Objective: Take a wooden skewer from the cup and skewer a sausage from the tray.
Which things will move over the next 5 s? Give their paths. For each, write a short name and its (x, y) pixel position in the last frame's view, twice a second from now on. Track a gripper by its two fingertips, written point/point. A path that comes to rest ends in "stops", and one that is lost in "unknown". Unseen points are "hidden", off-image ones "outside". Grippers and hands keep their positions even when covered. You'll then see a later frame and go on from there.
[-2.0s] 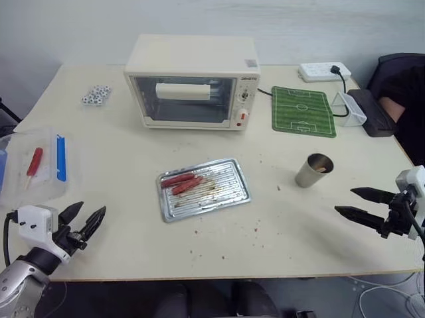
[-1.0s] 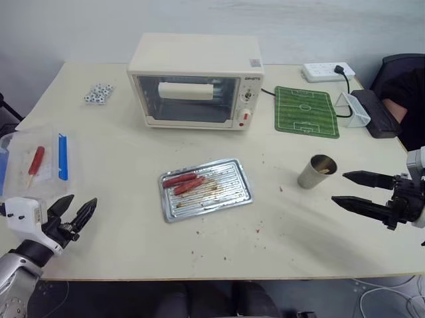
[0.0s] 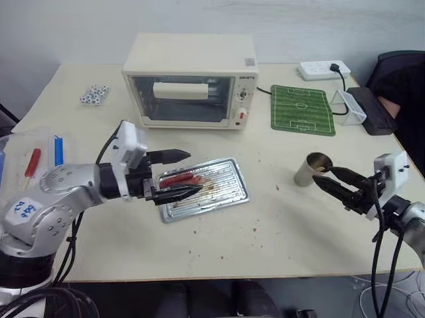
wooden skewer: (313, 174) (313, 174) (306, 172) (309, 158) (326, 116) (247, 106) (238, 104) stops
metal cup: (313, 170) (313, 170) (302, 172) (292, 168) (293, 165) (299, 164) stops
wooden skewer: (313, 175) (313, 175) (308, 178) (301, 166) (305, 162) (311, 162) stops
left gripper: (191, 155)/(203, 187) (193, 149)/(206, 179) (196, 144)/(209, 174) (199, 138)/(213, 168) (209, 135)/(223, 167) (207, 109)/(227, 143) (228, 93)/(246, 121) (231, 110)/(238, 115) (234, 105)/(240, 111) (237, 100)/(243, 107) (240, 100)/(244, 105)
right gripper: (329, 168)/(312, 176) (322, 167)/(316, 171) (322, 163)/(318, 166) (330, 145)/(327, 148) (351, 98)/(347, 102) (281, 79)/(279, 85) (272, 78)/(270, 85) stops

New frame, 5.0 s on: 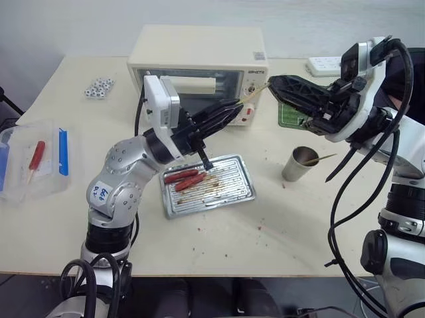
wooden skewer: (238, 104) (194, 108) (118, 162) (98, 171) (101, 166) (100, 162) (103, 162) (141, 168) (169, 184) (165, 180) (166, 176)
red sausage: (191, 182) (185, 182) (185, 182) (184, 183) (179, 184) (177, 184) (177, 184) (224, 164) (230, 168) (237, 172) (240, 173)
metal cup: (299, 164) (294, 162) (293, 162) (291, 162) (285, 160) (284, 160) (284, 160) (292, 162) stops
wooden skewer: (311, 162) (305, 160) (304, 160) (301, 158) (295, 157) (294, 156) (294, 156) (302, 158) (301, 158) (304, 159) (304, 160)
metal tray: (207, 186) (203, 187) (202, 187) (200, 187) (195, 189) (193, 188) (193, 187) (201, 185) stops
red sausage: (181, 177) (176, 177) (175, 177) (173, 178) (168, 179) (167, 179) (167, 176) (175, 174) stops
left gripper: (240, 100)/(244, 105) (187, 110)/(191, 114) (119, 158)/(122, 162) (100, 168)/(103, 172) (103, 164)/(106, 168) (103, 159)/(107, 163) (104, 158)/(108, 162) (145, 164)/(147, 170) (175, 180)/(175, 185) (169, 176)/(170, 183) (170, 172)/(171, 179)
right gripper: (270, 77)/(268, 85) (254, 95)/(251, 97) (205, 149)/(203, 177) (188, 170)/(185, 191) (183, 175)/(181, 193) (179, 178)/(177, 192) (179, 178)/(178, 187) (223, 159)/(224, 169) (232, 164)/(232, 174) (237, 167)/(237, 177) (239, 167)/(239, 178)

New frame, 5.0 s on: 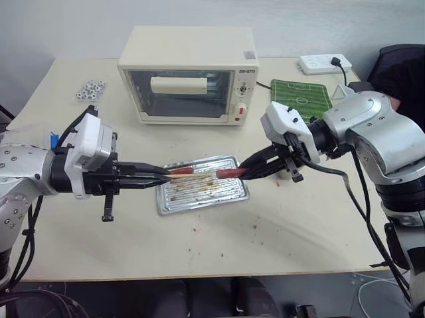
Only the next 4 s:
wooden skewer: (166, 176) (166, 175) (168, 173) (171, 173) (187, 169) (187, 168) (150, 156) (79, 167) (8, 178)
red sausage: (240, 173) (238, 176) (237, 173) (234, 169) (229, 168) (228, 167) (188, 144) (105, 153) (21, 161)
left gripper: (170, 172)/(171, 179) (170, 171)/(171, 177) (171, 169)/(172, 176) (173, 169)/(175, 176) (190, 165)/(193, 172) (191, 164)/(193, 171) (154, 152)/(156, 157) (77, 157)/(79, 161) (0, 163)/(2, 166)
right gripper: (239, 167)/(239, 178) (237, 171)/(237, 181) (237, 168)/(236, 179) (234, 164)/(234, 175) (228, 163)/(228, 174) (221, 160)/(228, 187) (223, 119)/(226, 152) (222, 102)/(223, 136) (220, 85)/(219, 119)

